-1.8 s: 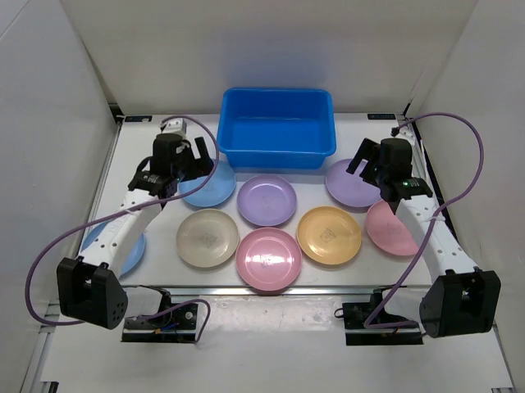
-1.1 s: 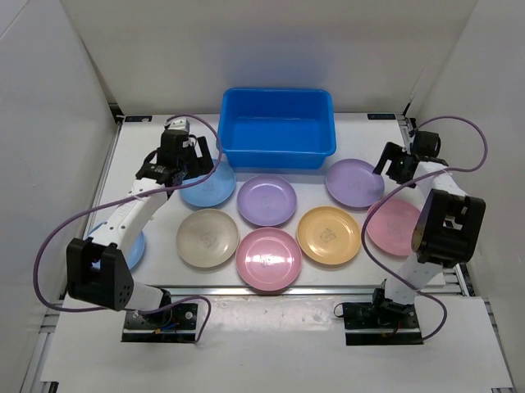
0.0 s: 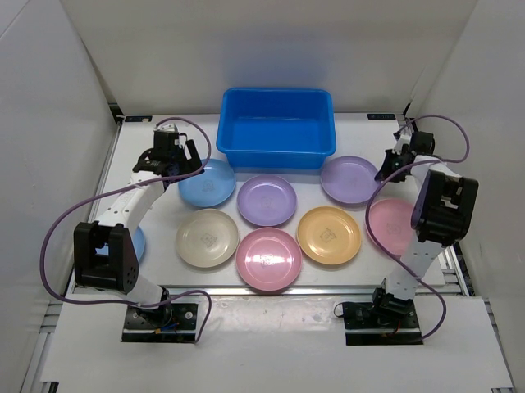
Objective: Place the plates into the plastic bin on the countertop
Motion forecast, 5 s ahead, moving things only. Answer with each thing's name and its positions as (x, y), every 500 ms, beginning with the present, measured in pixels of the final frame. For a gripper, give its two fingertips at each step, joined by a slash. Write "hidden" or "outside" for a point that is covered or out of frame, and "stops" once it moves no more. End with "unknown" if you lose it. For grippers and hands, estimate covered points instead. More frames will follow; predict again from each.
purple plate: (350, 179) (337, 128) (306, 98) (280, 117) (280, 127) (283, 130) stops
light blue plate: (207, 183) (207, 183) (207, 183) (207, 183) (207, 183) (207, 183) (207, 182) (189, 173) (183, 110) (230, 99) (272, 116)
robot's left gripper: (175, 176)/(199, 169) (173, 176)/(197, 168) (171, 177)/(195, 167) (170, 183)/(193, 173) (170, 191)/(193, 181) (172, 196)/(194, 187) (177, 188)/(187, 183) (165, 180)/(166, 180) (139, 119)/(140, 118) (218, 72)/(218, 71) (246, 115)/(246, 115)
robot's right gripper: (378, 178)/(378, 178) (421, 114)/(421, 114) (330, 104)/(330, 104) (304, 124)/(304, 124) (301, 125)/(310, 129) (302, 87)/(329, 93) (322, 121)/(349, 127) (345, 130)/(375, 139) (352, 141)/(383, 150) (370, 144)/(400, 155) (379, 153)/(407, 166)

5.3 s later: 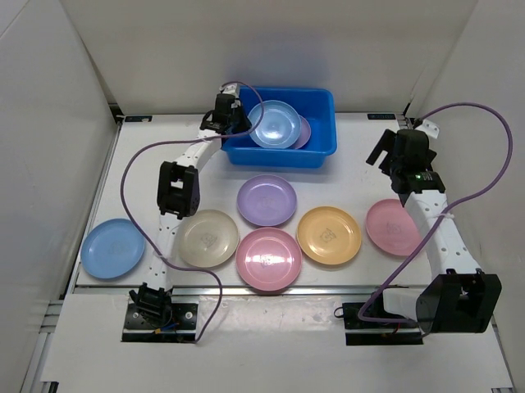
light blue plate: (274, 124) (284, 129) stops
purple plate: (267, 200) (267, 200) (267, 200) (267, 200) (267, 200) (266, 200) (263, 194) (257, 153) (271, 109) (280, 125) (285, 128)
robot's left gripper: (250, 125)/(251, 124) (247, 123)/(266, 119) (224, 100)/(248, 98) (187, 185)/(213, 178) (177, 191)/(203, 182) (172, 192)/(199, 183) (169, 191)/(197, 183) (171, 183)/(198, 174) (177, 186)/(204, 178) (170, 192)/(195, 182) (168, 220)/(192, 207)
robot's right gripper: (377, 155)/(404, 169) (375, 159)/(403, 173) (348, 165)/(375, 173) (290, 199)/(312, 198) (285, 197)/(296, 196) (291, 197)/(293, 197) (291, 188)/(291, 188) (287, 134)/(287, 134) (300, 102)/(300, 102) (311, 118)/(311, 118) (306, 125)/(316, 128)

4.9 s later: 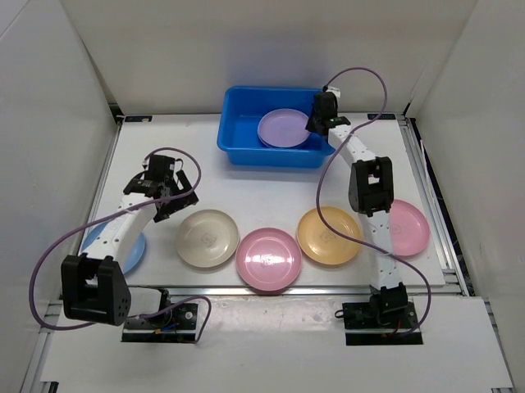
cream plate: (208, 238) (208, 238) (208, 238) (208, 238) (208, 237) (208, 219) (194, 145) (234, 91) (268, 108) (279, 114) (286, 126)
robot's left gripper: (169, 215)/(193, 203) (168, 225)/(191, 210) (169, 232)/(190, 215) (172, 258)/(192, 240) (179, 253)/(187, 244) (182, 244)/(185, 241) (167, 166)/(167, 165) (203, 96)/(203, 96) (245, 114)/(245, 114) (256, 123)/(257, 123) (255, 121)/(272, 113)
robot's right gripper: (310, 125)/(315, 127) (292, 116)/(314, 120) (307, 110)/(333, 110) (319, 156)/(345, 159) (318, 158)/(344, 162) (321, 157)/(347, 161) (329, 154)/(356, 159) (346, 148)/(374, 156) (363, 148)/(389, 160) (360, 153)/(385, 165) (358, 155)/(383, 167)

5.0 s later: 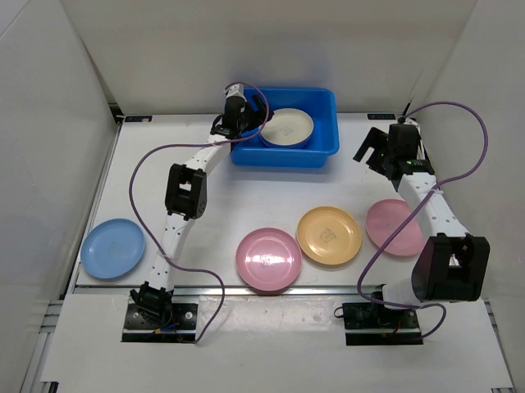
pink plate: (398, 227) (398, 227) (398, 227) (398, 227) (400, 228) (393, 166) (323, 105) (293, 109) (287, 122) stops
robot's left gripper: (254, 121)/(271, 113) (252, 114)/(271, 109) (217, 144)/(241, 139) (199, 181)/(223, 174) (195, 183)/(219, 175) (190, 179)/(215, 171) (186, 181)/(211, 171) (186, 187)/(210, 178) (189, 190)/(213, 182) (206, 203)/(230, 199) (222, 250)/(246, 251)
robot's right gripper: (358, 155)/(382, 167) (372, 174)/(399, 188) (367, 198)/(393, 209) (366, 207)/(380, 212) (376, 211)/(376, 211) (369, 164)/(369, 164) (295, 111)/(295, 111) (272, 124)/(272, 124) (264, 133)/(270, 128) (251, 125)/(272, 112) (314, 132)/(341, 135)

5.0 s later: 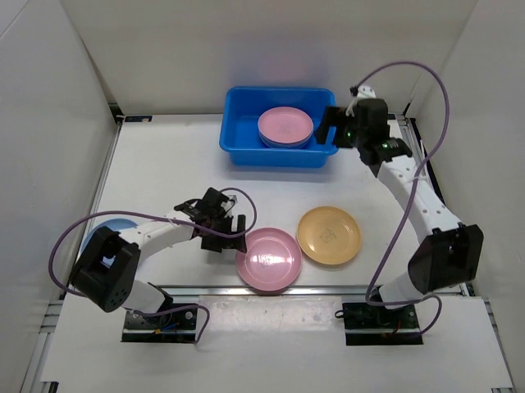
pink plate: (269, 259) (269, 259) (258, 219) (266, 111) (270, 106) (277, 114) (285, 121) stops
orange plate: (329, 235) (329, 235) (329, 235) (329, 235) (329, 235) (329, 235) (329, 235) (329, 235) (327, 234) (320, 222) (312, 182)
robot's left gripper: (222, 250)/(246, 251) (240, 254)/(242, 254) (227, 222)/(227, 222) (235, 110)/(235, 110) (243, 110)/(243, 110) (254, 120)/(255, 120) (254, 118)/(272, 114) (230, 116)/(253, 115) (205, 177)/(229, 173) (191, 188)/(215, 181) (185, 195)/(210, 186)
robot's right gripper: (314, 133)/(341, 135) (332, 160)/(359, 166) (337, 167)/(365, 174) (355, 173)/(381, 183) (357, 181)/(382, 193) (351, 193)/(375, 206) (347, 199)/(371, 212) (347, 220)/(372, 233) (347, 233)/(362, 243) (348, 236)/(348, 236) (342, 195)/(342, 195)

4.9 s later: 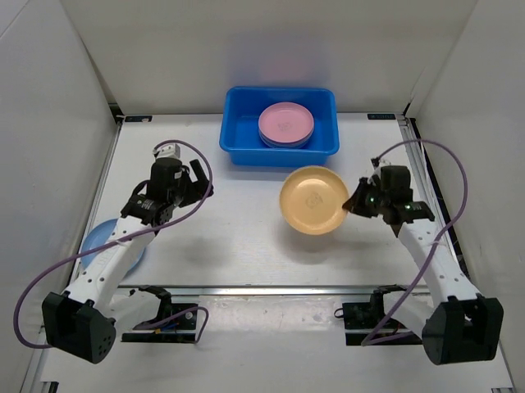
orange plate: (314, 200) (301, 115) (283, 107) (285, 117) stops
light blue plate: (113, 248) (113, 248) (113, 248) (113, 248) (113, 248) (113, 248) (114, 245) (118, 230) (136, 185) (223, 112) (275, 102)
robot's left gripper: (186, 194)/(211, 186) (172, 198)/(195, 185) (127, 227)/(143, 204) (109, 249)/(121, 223) (104, 271)/(112, 244) (128, 283)/(129, 255) (134, 281)/(131, 261) (122, 260)/(121, 259) (126, 227)/(126, 227) (198, 103)/(198, 103) (254, 118)/(255, 118)
robot's right gripper: (344, 205)/(344, 205) (331, 118)/(331, 118) (308, 117)/(308, 117) (313, 123)/(316, 124) (299, 121)/(321, 126) (295, 107)/(318, 108) (301, 121)/(323, 121) (310, 125)/(333, 125) (317, 128)/(341, 128) (328, 140)/(353, 143) (360, 146)/(385, 157)

